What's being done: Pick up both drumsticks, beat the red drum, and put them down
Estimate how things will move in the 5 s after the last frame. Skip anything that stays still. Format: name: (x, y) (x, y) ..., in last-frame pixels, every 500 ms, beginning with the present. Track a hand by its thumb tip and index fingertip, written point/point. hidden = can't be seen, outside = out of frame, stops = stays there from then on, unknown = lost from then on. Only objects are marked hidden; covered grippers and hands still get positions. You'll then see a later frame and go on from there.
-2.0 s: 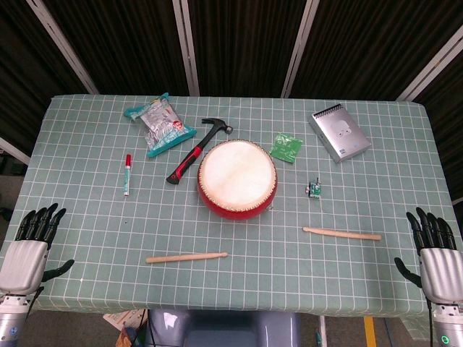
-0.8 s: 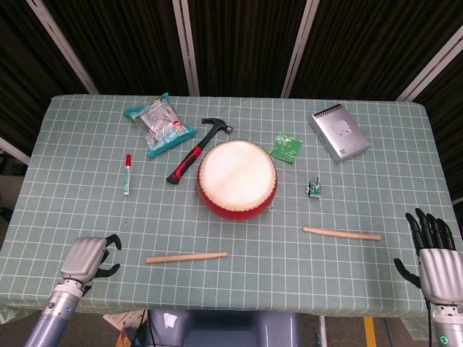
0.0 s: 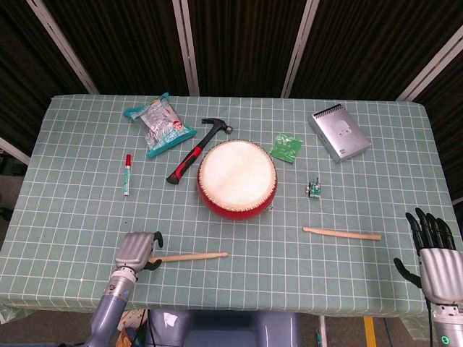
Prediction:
wooden drumstick: (187, 257) (187, 257) (187, 260) (187, 256) (186, 257) (181, 253) (156, 234) (127, 223) (119, 220) stops
left robot hand: (161, 260)/(161, 247) (165, 257)/(167, 249) (171, 265)/(172, 250) (168, 265)/(169, 252) (167, 260)/(167, 253) (160, 255)/(160, 248) (134, 237)/(134, 229) (103, 226)/(103, 218) (97, 224)/(96, 216) stops
right robot hand: (395, 259)/(407, 213) (395, 259)/(407, 213) (396, 259)/(407, 213) (395, 259)/(407, 213) (395, 259)/(407, 213) (395, 259)/(407, 214) (392, 258)/(402, 215) (378, 249)/(381, 218) (358, 240)/(360, 222) (352, 241)/(353, 228) (355, 238)/(356, 228)

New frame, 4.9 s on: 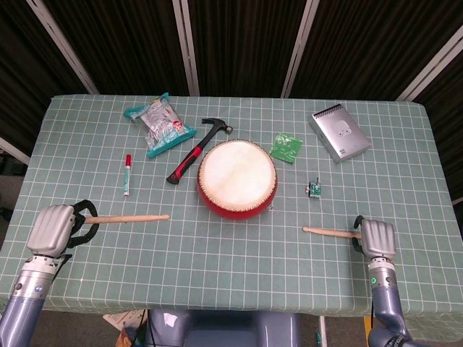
wooden drumstick: (119, 219) (119, 219) (119, 219) (118, 219) (118, 219) (117, 217) (114, 212) (110, 188) (127, 168) (138, 161) (133, 151)
wooden drumstick: (342, 233) (342, 233) (342, 233) (341, 233) (335, 230) (328, 227) (330, 224) (329, 199) (325, 180) (321, 178) (312, 180)
left robot hand: (97, 223)/(96, 215) (97, 223)/(96, 215) (97, 223)/(96, 215) (97, 223)/(96, 215) (96, 223)/(96, 215) (95, 222)/(94, 214) (93, 216)/(91, 208) (89, 194)/(88, 186) (107, 175)/(105, 168) (118, 168)/(116, 161) (113, 158)/(111, 151)
right robot hand: (354, 238)/(355, 228) (360, 239)/(360, 230) (364, 239)/(365, 231) (365, 240)/(367, 232) (360, 238)/(362, 232) (355, 233)/(356, 226) (358, 229)/(359, 222) (356, 209)/(358, 201) (351, 191)/(353, 184) (347, 189)/(349, 181) (339, 190)/(341, 183)

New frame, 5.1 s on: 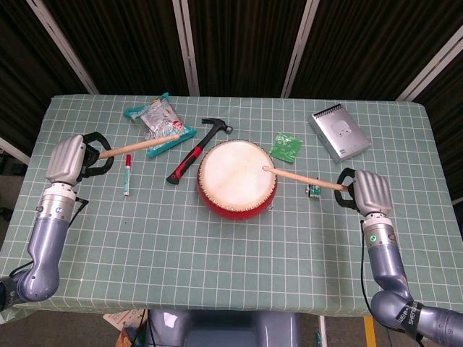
wooden drumstick: (132, 148) (130, 148) (126, 144) (123, 141) (122, 143) (129, 147) (146, 147) (176, 147) (198, 148) (203, 153) (198, 163)
wooden drumstick: (310, 181) (297, 178) (286, 164) (276, 167) (277, 179) (308, 165) (327, 162) (336, 159) (347, 156) (354, 157) (355, 162)
left robot hand: (111, 156)/(109, 149) (110, 156)/(107, 149) (106, 153)/(103, 145) (104, 151)/(100, 144) (103, 153)/(100, 146) (108, 156)/(106, 148) (124, 154)/(122, 147) (154, 151)/(153, 143) (175, 150)/(175, 143) (179, 155)/(179, 147) (173, 165)/(174, 157)
right robot hand: (337, 191)/(339, 184) (324, 187)/(326, 180) (313, 175)/(316, 167) (303, 177)/(305, 169) (307, 181)/(308, 173) (334, 175)/(337, 168) (350, 176)/(353, 169) (359, 173)/(362, 166) (368, 171)/(372, 164) (374, 173)/(378, 166) (376, 178)/(379, 171)

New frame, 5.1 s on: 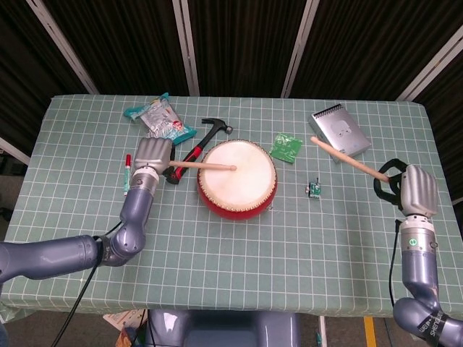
wooden drumstick: (197, 166) (159, 145) (135, 147) (133, 146) (137, 147) (151, 152) (184, 149) (186, 163) (180, 168) (152, 197) (139, 228)
wooden drumstick: (355, 163) (343, 158) (313, 167) (282, 198) (287, 200) (316, 171) (332, 162) (343, 162) (341, 169) (336, 193) (339, 230)
left robot hand: (172, 167)/(173, 159) (140, 151)/(137, 143) (117, 154)/(115, 146) (115, 153)/(113, 145) (118, 154)/(116, 146) (131, 158)/(130, 150) (162, 152)/(162, 144) (163, 164)/(164, 157) (156, 170)/(156, 163) (129, 198)/(129, 190) (119, 229)/(119, 222)
right robot hand: (376, 179)/(380, 172) (365, 172)/(368, 165) (338, 177)/(340, 169) (310, 196)/(309, 188) (313, 196)/(312, 188) (342, 181)/(344, 174) (357, 174)/(360, 167) (367, 176)/(370, 168) (366, 181)/(369, 174) (364, 201)/(366, 193) (368, 234)/(368, 226)

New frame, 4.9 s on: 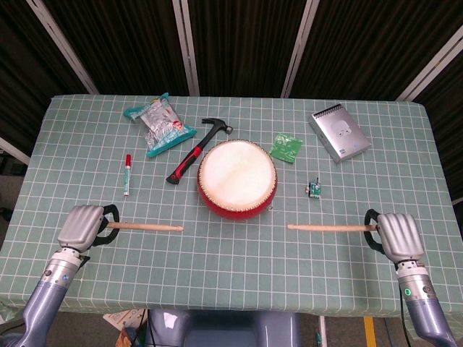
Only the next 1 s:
wooden drumstick: (138, 227) (145, 230) (150, 229)
wooden drumstick: (338, 228) (343, 237) (344, 247)
left robot hand: (117, 228)/(117, 221) (124, 231)/(124, 224) (130, 248)/(132, 228)
right robot hand: (367, 232)/(367, 224) (371, 240)/(371, 233) (375, 246)/(373, 236)

